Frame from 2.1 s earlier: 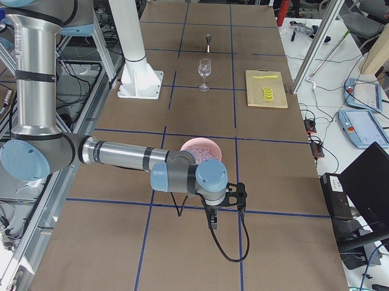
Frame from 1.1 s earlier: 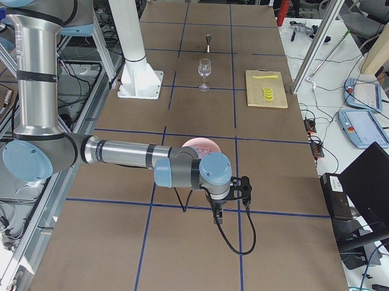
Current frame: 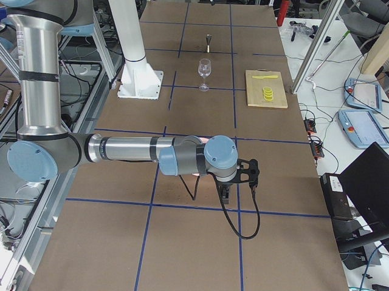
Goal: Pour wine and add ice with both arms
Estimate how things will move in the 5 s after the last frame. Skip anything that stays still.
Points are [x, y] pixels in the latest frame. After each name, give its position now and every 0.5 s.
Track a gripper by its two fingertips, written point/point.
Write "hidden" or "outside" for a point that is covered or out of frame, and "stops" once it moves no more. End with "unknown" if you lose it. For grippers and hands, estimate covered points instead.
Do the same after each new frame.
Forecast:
robot's left gripper: [213, 4]/[213, 6] [208, 12]/[209, 15] [200, 21]/[201, 24] [195, 28]/[196, 33] [198, 34]/[199, 40] [200, 38]/[201, 45] [205, 40]/[206, 46] [210, 40]/[212, 46] [211, 42]/[213, 46] stops
robot's right gripper: [227, 174]/[226, 197] [228, 169]/[227, 192] [229, 168]/[228, 191] [229, 167]/[227, 190] [229, 166]/[227, 188] stops

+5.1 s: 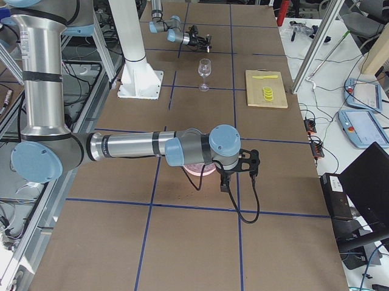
steel jigger: [208, 43] [208, 42] [208, 42] [208, 41] [211, 35] [214, 29] [217, 28] [218, 30] [219, 33] [217, 37] [214, 42]
robot's left gripper: [210, 43]/[211, 47] [210, 44]/[211, 46] [210, 44]/[211, 46] [211, 43]/[211, 44] [212, 36]/[213, 37] [216, 31]/[216, 32] [222, 26]/[222, 27] [224, 29]/[223, 31] [223, 34]/[222, 36] [218, 41]/[217, 44] [215, 47]/[214, 50]
robot's right gripper: [228, 164]/[226, 186] [227, 164]/[226, 186] [227, 165]/[225, 187] [227, 166]/[225, 188] [226, 167]/[223, 189] [225, 164]/[224, 185] [224, 152]/[223, 172] [218, 136]/[217, 154] [210, 136]/[208, 152] [206, 137]/[204, 154] [203, 140]/[201, 157]

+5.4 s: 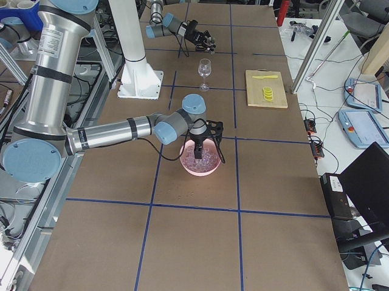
steel jigger: [211, 45] [211, 46] [211, 47] [210, 47] [209, 47] [209, 47] [208, 47] [207, 47] [206, 47] [206, 43] [207, 37]

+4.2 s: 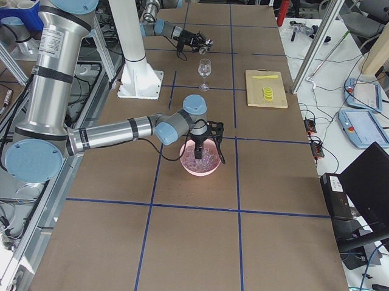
steel jigger: [205, 47] [206, 41] [207, 36] [207, 32] stops
robot's left gripper: [211, 47]/[210, 49] [211, 45]/[210, 48] [212, 38]/[211, 41] [212, 28]/[211, 31] [211, 30]/[211, 33] [210, 36]/[209, 38] [209, 38]/[209, 39] [210, 34]/[210, 35] stops
robot's right gripper: [202, 141]/[200, 158] [202, 142]/[200, 158] [203, 141]/[201, 158] [203, 142]/[201, 158] [203, 141]/[201, 158] [203, 141]/[201, 158] [203, 142]/[201, 158] [202, 145]/[201, 160] [199, 151]/[198, 166] [197, 155]/[196, 167] [196, 157]/[195, 168]

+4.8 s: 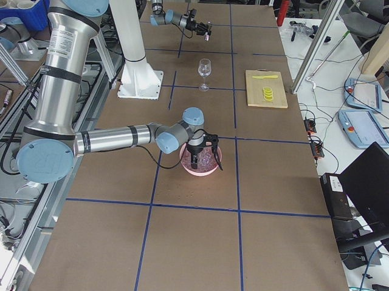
steel jigger: [208, 32] [208, 32] [208, 32] [208, 33] [208, 36] [208, 39] [208, 40] hidden hidden hidden hidden
clear ice cube: [200, 164] [202, 160] [204, 155] [206, 150] [208, 140] [211, 129] [216, 114] [217, 104] [218, 95] [219, 86] [219, 79]
robot's left gripper: [211, 33]/[210, 34] [211, 33]/[210, 35] [211, 33]/[210, 35] [210, 35]/[210, 37] [211, 41]/[211, 43] [211, 41]/[211, 42] [211, 41]/[211, 42] [211, 41]/[211, 43] [211, 42]/[210, 44] stops
robot's right gripper: [196, 157]/[195, 168] [195, 160]/[194, 167] [197, 160]/[197, 164] [203, 149]/[203, 154] [207, 136]/[207, 141] [207, 129]/[207, 134] [212, 115]/[212, 120] [216, 97]/[215, 102] [216, 88]/[216, 93] [215, 86]/[215, 90] [215, 78]/[215, 82]

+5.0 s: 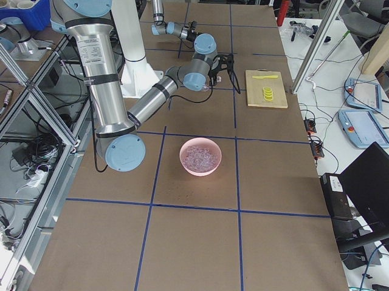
clear ice cube: [219, 79] [217, 72] [216, 65] [213, 60] [209, 59] [207, 59] [206, 60] [205, 62] [205, 68] [205, 73] [205, 73]
robot's left gripper: [210, 41]/[209, 46] [208, 42]/[206, 48] [205, 37]/[203, 44] [200, 34]/[197, 40] [194, 35]/[189, 39] [189, 32]/[185, 34] [189, 31]/[184, 33] [189, 31]/[184, 33] [189, 30]/[184, 32] [194, 26]/[189, 28] [204, 16]/[199, 18]
robot's right gripper: [215, 78]/[215, 83] [216, 68]/[216, 73] [215, 61]/[214, 66] [209, 61]/[209, 65] [205, 59]/[205, 63] [204, 58]/[204, 62] [202, 58]/[202, 62] [201, 55]/[201, 61] [204, 49]/[203, 63] [211, 56]/[210, 70] [217, 79]/[216, 91]

